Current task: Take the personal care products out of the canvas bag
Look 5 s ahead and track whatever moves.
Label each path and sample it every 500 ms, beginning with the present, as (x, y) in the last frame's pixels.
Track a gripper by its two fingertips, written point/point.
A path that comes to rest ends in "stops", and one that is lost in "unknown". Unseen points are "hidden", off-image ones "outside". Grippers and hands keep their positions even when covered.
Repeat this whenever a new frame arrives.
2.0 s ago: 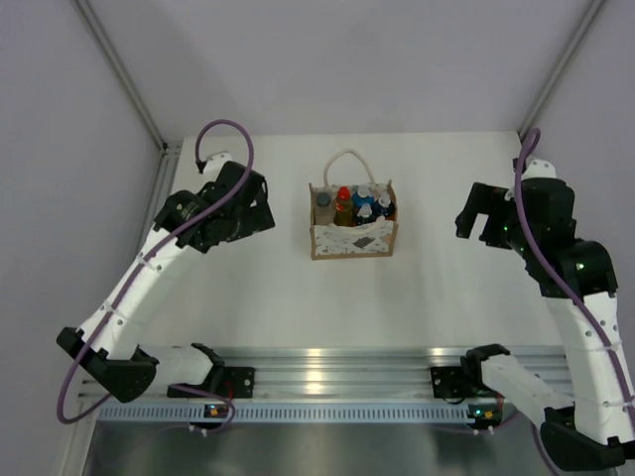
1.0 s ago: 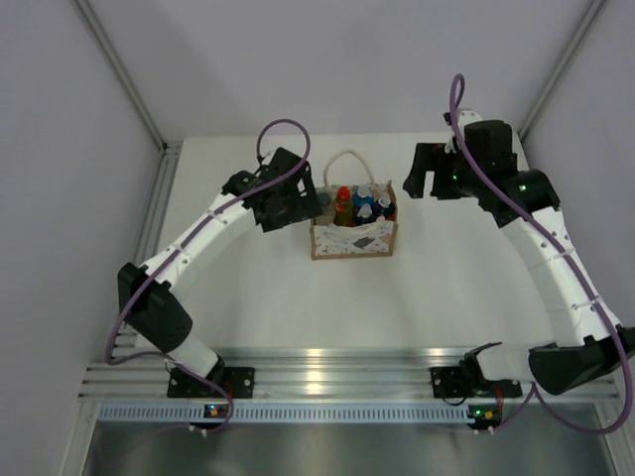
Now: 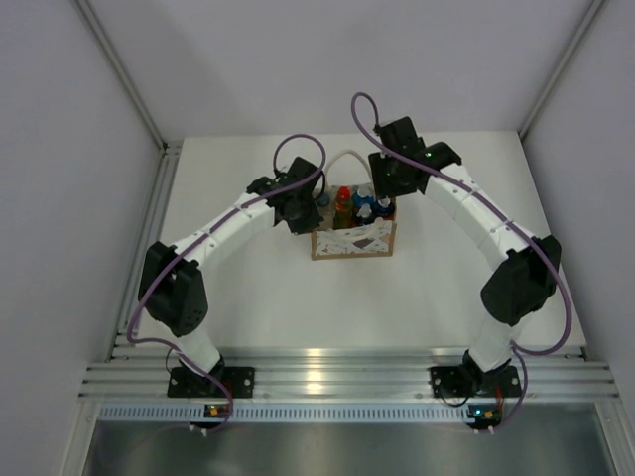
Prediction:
orange bottle with dark blue top: (383, 217) (383, 217) (383, 217) (384, 216) (386, 200) (399, 177) (442, 189) (444, 209) (444, 214) stops
robot's right gripper: (378, 195)/(392, 192) (381, 197)/(388, 196) (381, 199)/(386, 198) (383, 199)/(387, 198) (386, 175)/(390, 174) (405, 150)/(410, 149) (449, 157)/(454, 157) (446, 189)/(451, 189) (447, 192)/(452, 192) (435, 190)/(459, 191) (390, 186)/(407, 183)

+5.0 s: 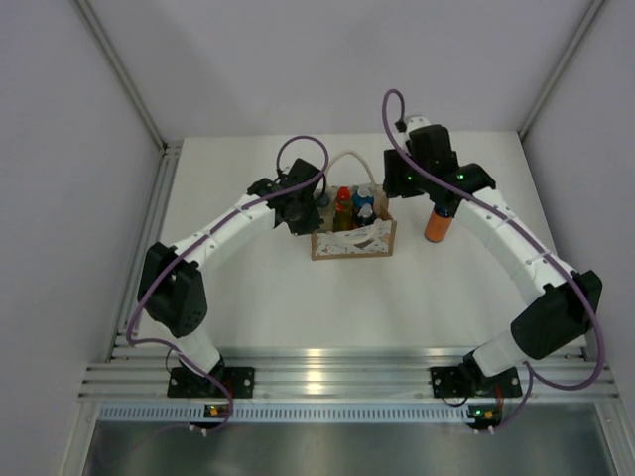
robot's right gripper: (385, 187)/(401, 183) (344, 197)/(357, 194) (354, 189)/(365, 186) (359, 180)/(370, 177) (360, 189)/(368, 186) stops

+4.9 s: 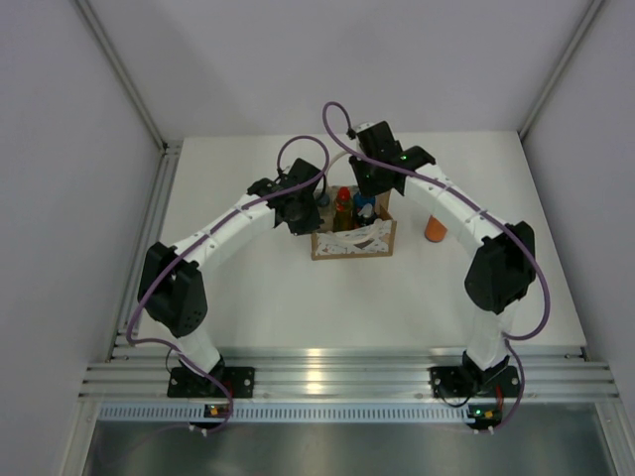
orange bottle with light blue top: (364, 211) (364, 211) (364, 204) (371, 188) (396, 179) (448, 182) (490, 206) (493, 239) (481, 245) stops
robot's right gripper: (363, 192)/(368, 190) (363, 192)/(367, 190) (364, 182)/(369, 180) (373, 165)/(377, 163) (399, 147)/(404, 145) (460, 154)/(466, 154) (503, 180)/(509, 181) (502, 215)/(507, 216) (488, 224)/(496, 226) (472, 194)/(496, 200) (371, 190)/(391, 189)

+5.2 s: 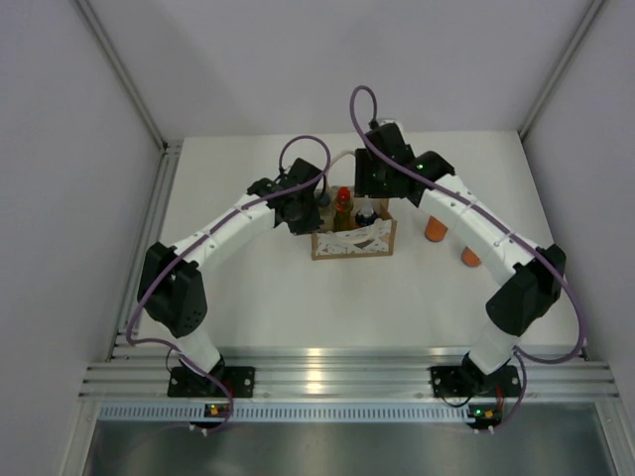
orange bottle with dark blue top: (364, 226) (364, 226) (364, 226) (364, 226) (364, 226) (364, 226) (364, 225) (364, 219) (368, 206) (393, 188) (426, 204)
robot's right gripper: (358, 191)/(376, 190) (363, 202)/(375, 203) (362, 208)/(371, 209) (362, 209)/(369, 209) (364, 209)/(370, 209) (364, 209)/(369, 209) (363, 206)/(368, 205) (361, 198)/(366, 197) (365, 183)/(370, 182) (391, 153)/(397, 152) (439, 176)/(445, 176)

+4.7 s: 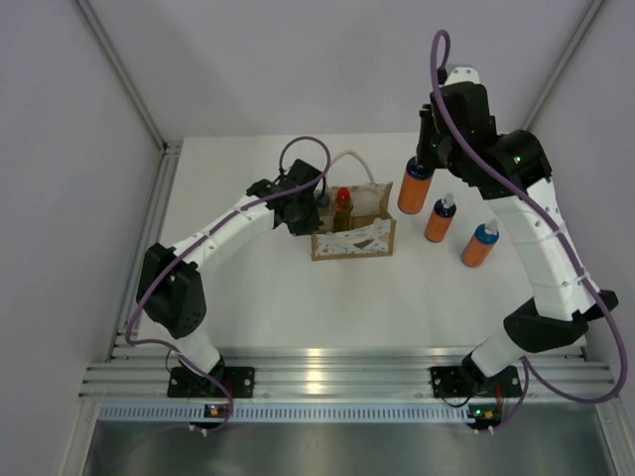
orange bottle with dark blue top: (416, 183) (435, 223) (449, 252) stops
robot's right gripper: (420, 148)/(427, 148) (444, 200)/(449, 201) (457, 226)/(462, 227) (450, 226)/(472, 232) (422, 191)/(446, 194) (341, 185)/(365, 182) (335, 191)/(351, 187) (337, 194)/(349, 191) (339, 195)/(348, 193) (342, 196)/(350, 194) (347, 185)/(356, 183)

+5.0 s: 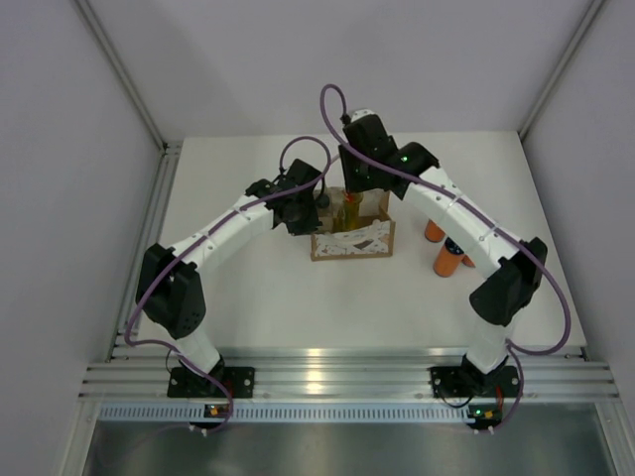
yellow bottle with red cap: (351, 208) (355, 194) (390, 191) (419, 216) (425, 239) (420, 244) stops
robot's left gripper: (313, 231)/(314, 231) (314, 232)/(315, 231) (314, 232)/(315, 232) (314, 232)/(315, 232) (313, 232)/(314, 232) (312, 233)/(315, 232) (300, 226)/(318, 223) (303, 186)/(318, 184) (312, 200)/(324, 198) (313, 207)/(327, 206) (313, 207)/(327, 205)
robot's right gripper: (348, 183)/(356, 181) (358, 161)/(368, 159) (399, 155)/(409, 153) (439, 179)/(449, 178) (430, 214)/(439, 213) (425, 219)/(434, 218) (419, 209)/(440, 208) (424, 200)/(446, 200) (426, 205)/(448, 204) stops

